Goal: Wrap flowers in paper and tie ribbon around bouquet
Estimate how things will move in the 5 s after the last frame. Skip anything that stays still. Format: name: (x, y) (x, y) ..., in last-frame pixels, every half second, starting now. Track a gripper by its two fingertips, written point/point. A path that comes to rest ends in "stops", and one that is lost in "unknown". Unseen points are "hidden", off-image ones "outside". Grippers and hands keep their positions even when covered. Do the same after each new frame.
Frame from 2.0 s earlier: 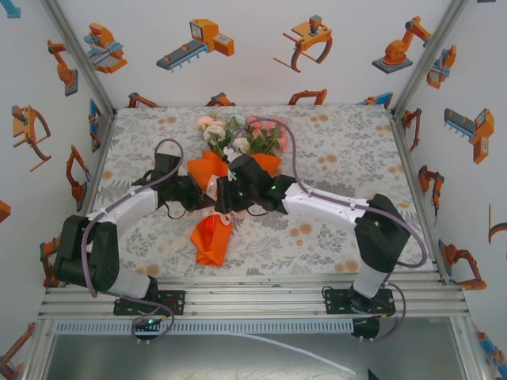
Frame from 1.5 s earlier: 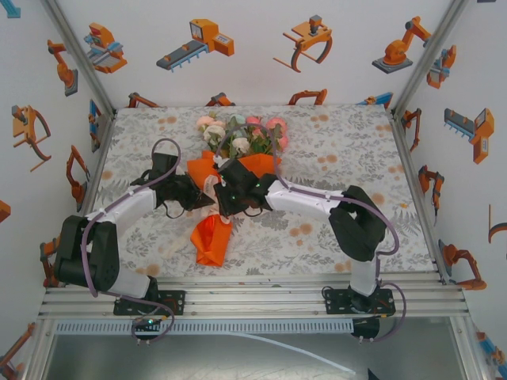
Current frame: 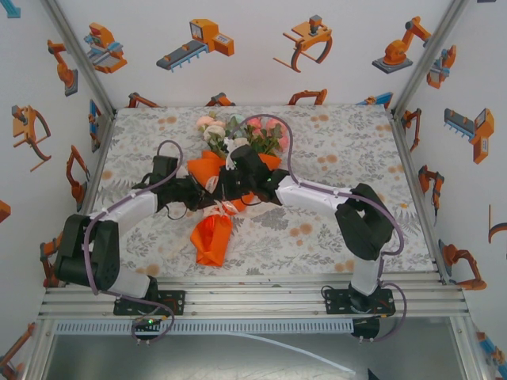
robot's left gripper: (213, 193)/(213, 193) (218, 192)/(218, 192) (220, 183)/(220, 183) (220, 182)/(220, 182) (215, 188)/(215, 188) (212, 189)/(212, 189) (214, 192)/(214, 192) (213, 191)/(213, 191) (208, 190)/(211, 184) (215, 159)/(225, 158) (229, 177)/(239, 178)
robot's right gripper: (212, 184)/(212, 184) (211, 183)/(214, 183) (223, 180)/(230, 179) (240, 193)/(247, 191) (231, 206)/(234, 205) (226, 197)/(232, 195) (223, 194)/(233, 190) (221, 192)/(227, 189) (226, 194)/(226, 194) (231, 200)/(231, 200) (232, 201)/(232, 201)

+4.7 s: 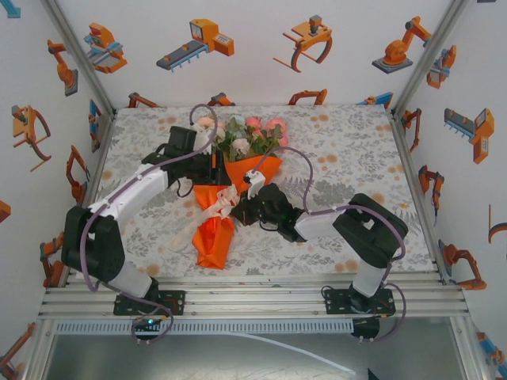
robot's left gripper: (217, 170)/(230, 170) (231, 177)/(237, 178) (207, 170)/(207, 170) (178, 186)/(178, 186) (171, 198)/(171, 198) stops
robot's right gripper: (232, 201)/(232, 201) (233, 203)/(233, 203) (238, 199)/(238, 199) (254, 205)/(254, 205) (254, 206)/(255, 206) (255, 209)/(261, 208) (247, 204)/(255, 203) (238, 209)/(249, 209) (232, 207)/(243, 206) (224, 205)/(236, 204) (217, 209)/(232, 205)

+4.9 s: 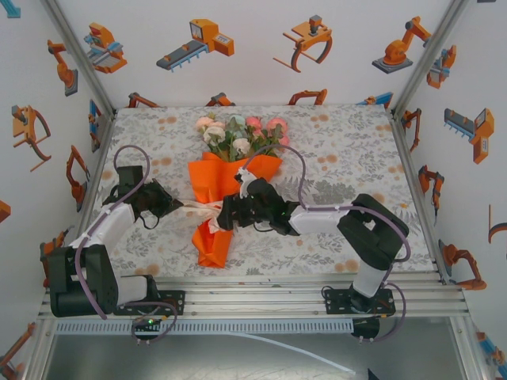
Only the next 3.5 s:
cream ribbon: (212, 212) (213, 212) (214, 212) (218, 214) (223, 216) (227, 218) stops
robot's left gripper: (173, 196)/(173, 196) (174, 195)/(174, 195) (174, 196)/(174, 196) (167, 199)/(167, 199) (158, 208)/(158, 208) (157, 214)/(159, 208) (118, 195)/(142, 179) (139, 185)/(164, 180)
robot's right gripper: (217, 210)/(232, 206) (213, 204)/(227, 200) (223, 207)/(226, 206) (240, 200)/(240, 200) (284, 211)/(284, 211) (291, 212)/(301, 213) (364, 175)/(393, 190) (347, 183)/(374, 189)

